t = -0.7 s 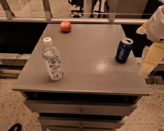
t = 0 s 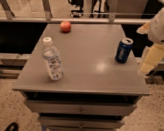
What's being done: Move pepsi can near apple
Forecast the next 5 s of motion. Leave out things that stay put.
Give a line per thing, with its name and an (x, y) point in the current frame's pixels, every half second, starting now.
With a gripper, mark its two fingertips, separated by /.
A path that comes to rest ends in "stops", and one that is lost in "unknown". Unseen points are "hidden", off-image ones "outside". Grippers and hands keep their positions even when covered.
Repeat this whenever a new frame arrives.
blue pepsi can: (124, 51) (124, 51) (124, 51) (124, 51) (124, 51) (124, 51) (124, 46) (125, 38) (126, 31) (114, 25) (100, 20)
robot gripper: (140, 74)/(138, 31) (135, 69)/(138, 32) (130, 63)/(137, 32) (125, 59)/(136, 32) (120, 57)/(132, 34) (117, 53)/(128, 39) (117, 46)/(127, 35) (118, 39)/(128, 27) (119, 31)/(129, 19) (108, 25)/(117, 14) (95, 20)/(103, 11)

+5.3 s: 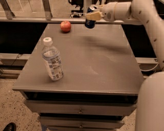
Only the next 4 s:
blue pepsi can: (91, 17) (86, 18) (82, 19) (81, 21) (80, 23) (80, 24) stops
robot gripper: (86, 16)/(93, 8) (80, 17)/(87, 10) (76, 18)/(83, 11) (75, 21)/(81, 13) (74, 22)/(80, 15) (72, 24)/(78, 16) (73, 27)/(78, 15) (79, 27)/(84, 13) (93, 23)/(99, 11)

